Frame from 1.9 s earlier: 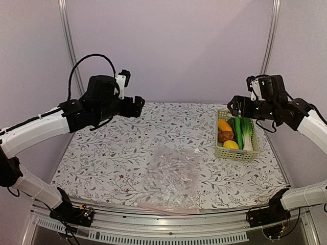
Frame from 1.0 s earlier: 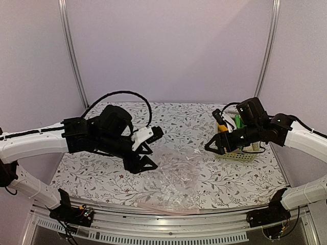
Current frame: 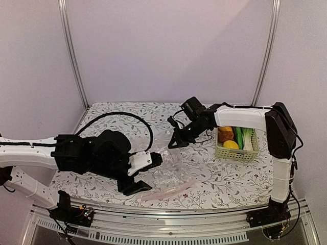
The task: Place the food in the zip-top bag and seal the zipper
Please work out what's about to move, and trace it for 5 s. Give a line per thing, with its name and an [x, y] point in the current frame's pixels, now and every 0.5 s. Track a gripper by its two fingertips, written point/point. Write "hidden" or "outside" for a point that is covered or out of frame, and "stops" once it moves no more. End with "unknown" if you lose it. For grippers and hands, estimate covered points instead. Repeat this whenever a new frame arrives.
clear zip-top bag: [159, 168] [157, 165] [154, 162] [153, 160] [151, 150] [158, 126] [163, 125] [167, 120] [165, 118] [161, 116] [156, 116]
robot's left gripper: [147, 171]/[151, 189] [154, 172]/[162, 188] [153, 170]/[161, 186] [157, 169]/[162, 184] [156, 161]/[157, 162] [164, 117]/[164, 117] [169, 112]/[169, 112] [166, 108]/[170, 109] [163, 114]/[165, 115] [154, 102]/[154, 102] [149, 109]/[149, 109]
robot's right gripper: [169, 148]/[169, 148] [176, 144]/[184, 145] [185, 133]/[193, 135] [188, 134]/[196, 137] [189, 133]/[197, 136] [185, 107]/[193, 111] [178, 107]/[187, 110] [183, 108]/[183, 108] [180, 109]/[180, 109] [188, 114]/[190, 114] [184, 93]/[194, 97]

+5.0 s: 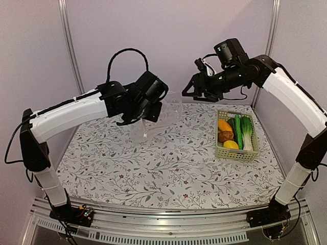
clear zip-top bag: [156, 116] [156, 120] [156, 121] [154, 120] [146, 117] [140, 112] [140, 115] [138, 116] [138, 116] [137, 117] [138, 119]
pale green perforated basket: [236, 136] [236, 136] [236, 136] [236, 136] [236, 136] [236, 136] [238, 137] [239, 137] [234, 139] [213, 145] [213, 145]
long bright green gourd: [239, 133] [239, 133] [239, 133] [239, 133] [239, 133] [239, 133] [240, 133] [241, 133] [237, 135] [215, 142] [215, 142]
bok choy: [247, 133] [247, 133] [247, 133] [247, 133] [247, 133] [247, 133] [248, 133] [249, 133] [244, 134] [223, 141] [223, 141]
dark green cucumber: [236, 135] [236, 135] [236, 135] [236, 135] [236, 135] [236, 135] [237, 135] [238, 135] [234, 137] [211, 144] [211, 144]
orange mango: [225, 127] [225, 127] [225, 127] [225, 127] [225, 127] [225, 127] [226, 128] [227, 129] [223, 131] [200, 138] [199, 137]
brown potato: [225, 136] [225, 136] [225, 136] [225, 136] [225, 136] [225, 136] [227, 137] [228, 137] [224, 139] [199, 148] [199, 148]
yellow lemon: [230, 145] [230, 145] [230, 145] [230, 145] [230, 145] [231, 146] [233, 146] [234, 147] [229, 149] [207, 158] [207, 158]
round dark green avocado: [232, 124] [232, 124] [232, 124] [232, 124] [232, 124] [232, 124] [233, 124] [234, 124] [230, 125] [206, 131] [206, 131]
robot's left gripper: [149, 108]/[149, 108] [150, 112]/[150, 112] [148, 106]/[156, 108] [154, 112]/[154, 112] [141, 108]/[141, 108] [132, 101]/[132, 101] [131, 105]/[131, 105] [130, 105]/[130, 105] [130, 105]/[130, 105] [130, 107]/[130, 107] [133, 109]/[133, 109]
robot's right gripper: [183, 95]/[193, 99] [175, 107]/[183, 109] [175, 108]/[175, 108] [174, 106]/[175, 106] [198, 101]/[206, 105] [207, 126]/[215, 127] [210, 133]/[217, 134] [214, 128]/[223, 129] [205, 141]/[213, 141] [187, 139]/[197, 138] [211, 117]/[217, 117]

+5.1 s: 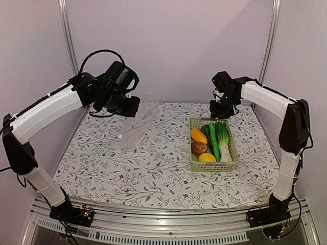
clear zip-top bag: [138, 120] [139, 122] [140, 122] [150, 118] [156, 117] [156, 118] [154, 113] [148, 109] [142, 106] [143, 112] [140, 115]
long bright green gourd: [215, 142] [215, 142] [216, 143] [205, 114] [184, 72] [170, 78] [151, 130] [146, 129] [138, 127] [141, 132] [136, 135]
robot's left gripper: [134, 110]/[134, 110] [135, 113]/[135, 113] [138, 114]/[138, 114] [147, 106]/[147, 106] [153, 105]/[153, 105] [154, 105]/[154, 105] [149, 97]/[149, 97] [141, 92]/[141, 92] [137, 92]/[137, 92] [136, 96]/[136, 96] [135, 100]/[135, 100]
robot's right gripper: [212, 118]/[218, 118] [209, 122]/[214, 122] [211, 126]/[213, 126] [205, 75]/[207, 76] [187, 35]/[188, 36] [178, 38]/[180, 38] [174, 66]/[183, 64] [210, 69]/[219, 70] [221, 108]/[227, 110] [216, 119]/[225, 121] [217, 129]/[226, 130]

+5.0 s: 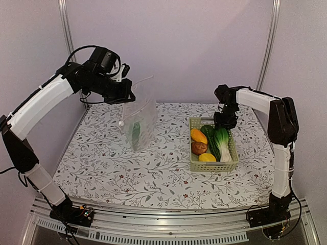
clear zip-top bag: [139, 115] [141, 116] [144, 115] [148, 115] [149, 117] [151, 118] [150, 121] [147, 120] [149, 120] [151, 121] [155, 121]
long bright green gourd: [136, 135] [138, 136] [140, 135] [141, 136] [140, 138] [142, 136] [142, 137] [140, 136] [143, 136] [147, 136] [150, 136]
bok choy: [222, 142] [222, 143] [224, 121] [199, 76] [172, 49] [159, 60] [156, 118] [151, 127] [153, 126] [155, 125] [156, 125]
robot's left gripper: [134, 99]/[134, 99] [135, 100]/[135, 100] [140, 100]/[140, 100] [144, 101]/[144, 101] [145, 100]/[145, 100] [145, 97]/[145, 97] [144, 97]/[144, 97] [143, 98]/[143, 98] [145, 99]/[145, 99] [145, 100]/[145, 100] [146, 102]/[148, 101]
robot's right gripper: [217, 129]/[226, 129] [219, 131]/[219, 131] [221, 99]/[221, 99] [200, 55]/[200, 55] [177, 25]/[177, 25] [160, 37]/[160, 37] [146, 74]/[157, 67] [166, 52]/[179, 48] [161, 92]/[171, 91] [165, 104]/[175, 103] [173, 108]/[173, 108]

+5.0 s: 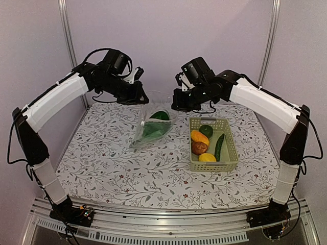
clear zip-top bag: [155, 121] [155, 121] [154, 121] [156, 122] [156, 122] [156, 124] [155, 124] [154, 125] [155, 125] [159, 125] [163, 124]
long bright green gourd: [150, 136] [149, 136] [149, 137] [149, 138] [149, 138] [148, 140] [148, 140] [147, 140] [148, 140] [152, 141] [156, 141]
bok choy: [156, 125] [155, 124] [156, 125] [157, 128] [158, 129] [158, 131] [157, 131] [156, 132] [157, 133] [160, 132] [164, 131]
dark green cucumber: [219, 148] [219, 148] [219, 148] [219, 148] [219, 148] [219, 148] [219, 147] [220, 147] [219, 141] [213, 111] [192, 82]
robot's left gripper: [146, 102]/[149, 102] [144, 112]/[149, 112] [143, 112]/[143, 112] [145, 109]/[145, 109] [146, 108]/[146, 108] [146, 111]/[146, 111] [145, 112]/[145, 112] [144, 112]/[144, 112] [144, 112]/[144, 112] [148, 111]/[148, 111] [154, 107]/[154, 107]
robot's right gripper: [173, 108]/[173, 108] [172, 106]/[172, 106] [168, 106]/[172, 107] [187, 84]/[195, 88] [211, 122]/[220, 125] [211, 137]/[219, 141] [213, 137]/[222, 141] [218, 139]/[225, 142] [220, 134]/[223, 135] [214, 92]/[217, 94] [191, 48]/[194, 49]

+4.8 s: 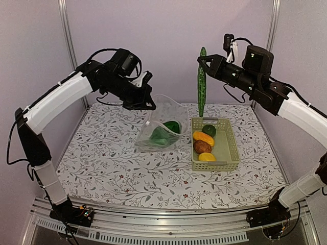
clear zip-top bag: [164, 125] [161, 122] [157, 122] [155, 123] [156, 123] [156, 122] [156, 122] [156, 122] [155, 123] stops
long bright green gourd: [157, 142] [156, 139] [154, 138] [153, 139] [153, 140] [153, 140] [154, 139] [154, 139] [152, 140] [148, 143] [150, 142]
bok choy: [165, 132] [163, 129] [161, 127] [160, 129] [160, 129] [160, 129] [160, 128] [160, 128] [159, 129] stops
dark green cucumber: [202, 82] [173, 83] [153, 117] [149, 133] [150, 134] [150, 133] [150, 133] [150, 133] [149, 134] stops
robot's left gripper: [155, 108]/[155, 108] [151, 104]/[151, 104] [145, 103]/[145, 103] [141, 109]/[141, 109] [143, 107]/[143, 107] [143, 107]/[143, 107] [143, 107]/[143, 107] [143, 107]/[143, 107] [140, 111]/[140, 111] stops
robot's right gripper: [199, 60]/[202, 61] [171, 54]/[172, 54] [151, 88]/[156, 87] [172, 65]/[180, 64] [211, 111]/[221, 113] [208, 143]/[219, 145] [203, 151]/[215, 153] [202, 156]/[215, 156] [202, 148]/[215, 148] [199, 116]/[210, 116] [209, 118]/[218, 119]

